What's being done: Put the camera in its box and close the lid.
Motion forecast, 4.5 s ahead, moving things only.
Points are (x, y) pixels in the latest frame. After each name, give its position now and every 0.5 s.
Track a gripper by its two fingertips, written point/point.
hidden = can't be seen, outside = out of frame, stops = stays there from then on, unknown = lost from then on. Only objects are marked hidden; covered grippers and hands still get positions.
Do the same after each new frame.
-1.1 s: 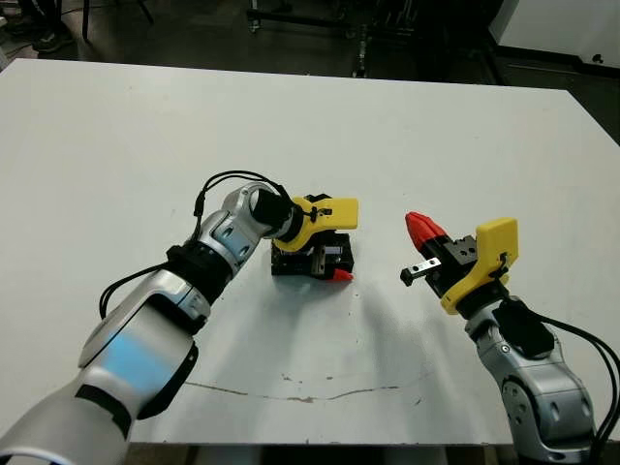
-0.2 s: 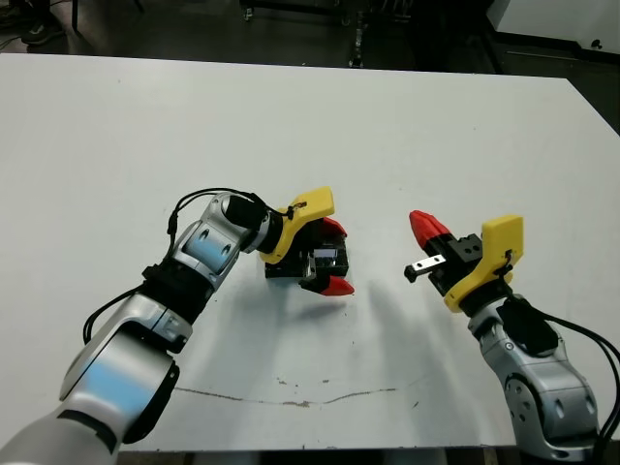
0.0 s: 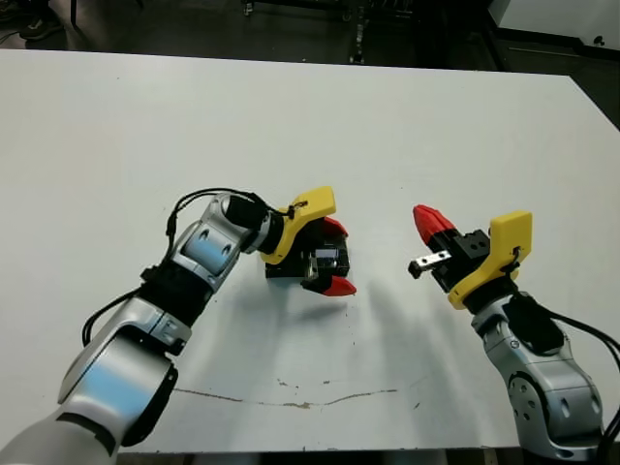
left gripper: (348, 235)/(356, 291) (349, 230)/(353, 288) (337, 217)/(349, 270) (336, 191)/(348, 240) (309, 158)/(337, 186) (304, 168)/(327, 181) (311, 209)/(319, 215) (312, 228)/(315, 231) (272, 191)/(276, 194) (167, 146)/(173, 148)
right gripper: (414, 208)/(418, 204) (414, 207)/(418, 203) (414, 208)/(418, 204) (413, 209)/(418, 205) (411, 210)/(416, 206) (410, 210)/(415, 206) (409, 210)/(415, 206) (409, 209)/(415, 205) (413, 207)/(418, 204) (430, 199)/(436, 195)

